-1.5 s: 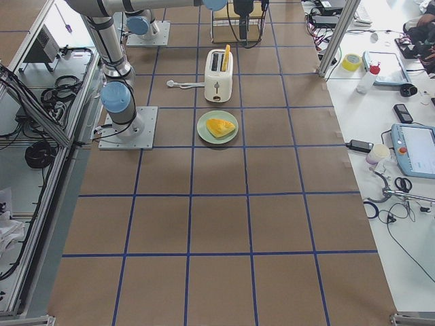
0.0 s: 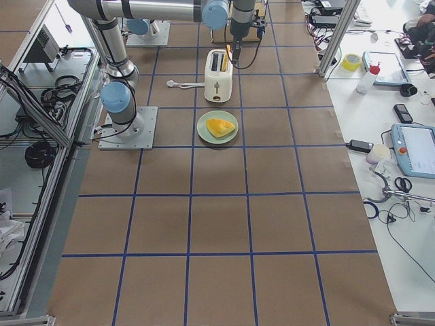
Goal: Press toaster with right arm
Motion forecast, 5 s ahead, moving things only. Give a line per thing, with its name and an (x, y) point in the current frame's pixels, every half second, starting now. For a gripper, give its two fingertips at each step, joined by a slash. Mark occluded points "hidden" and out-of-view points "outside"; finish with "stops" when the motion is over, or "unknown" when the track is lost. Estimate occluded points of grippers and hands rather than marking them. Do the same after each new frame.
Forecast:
black robot gripper: (235, 63)/(237, 63) (226, 73)/(228, 73) (218, 82)/(220, 83) (216, 88)/(218, 88) (216, 90)/(218, 90) (217, 91)/(219, 92) (217, 93)/(219, 94) (217, 94)/(219, 95) (216, 96)/(218, 96) (216, 97)/(218, 98) (224, 88)/(226, 88)

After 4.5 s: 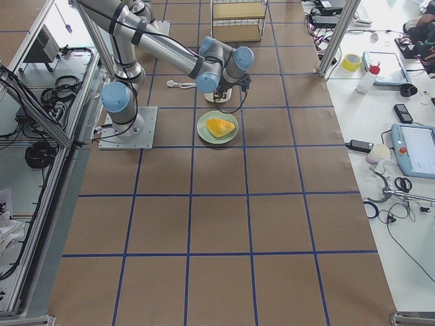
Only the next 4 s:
black robot gripper: (216, 97)/(218, 98) (224, 88)/(226, 88) (231, 75)/(233, 75) (237, 58)/(239, 58) (242, 51)/(244, 51) (246, 47)/(248, 47) stops

